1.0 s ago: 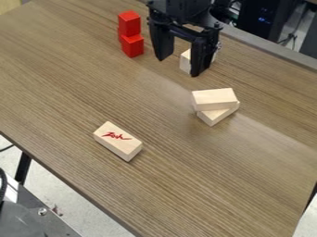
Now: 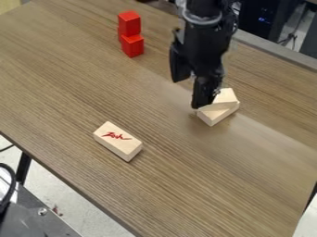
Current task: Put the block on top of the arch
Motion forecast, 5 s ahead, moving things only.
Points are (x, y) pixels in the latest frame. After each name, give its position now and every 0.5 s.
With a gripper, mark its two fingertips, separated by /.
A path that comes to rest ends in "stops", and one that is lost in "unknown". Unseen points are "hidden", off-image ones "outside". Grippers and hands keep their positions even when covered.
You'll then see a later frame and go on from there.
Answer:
plain rectangular wooden block: (214, 99) (214, 99) (214, 99) (214, 99) (214, 99) (216, 98) (212, 85) (199, 43) (195, 31) (194, 37) (193, 43)
black robot gripper: (182, 79)/(203, 105) (192, 85)/(208, 110) (200, 85)/(215, 108) (203, 85)/(219, 108) (203, 92)/(216, 112) (205, 93)/(218, 108) (201, 80)/(217, 95) (188, 39)/(208, 51) (184, 29)/(204, 40) (182, 36)/(202, 47) (181, 41)/(201, 53)

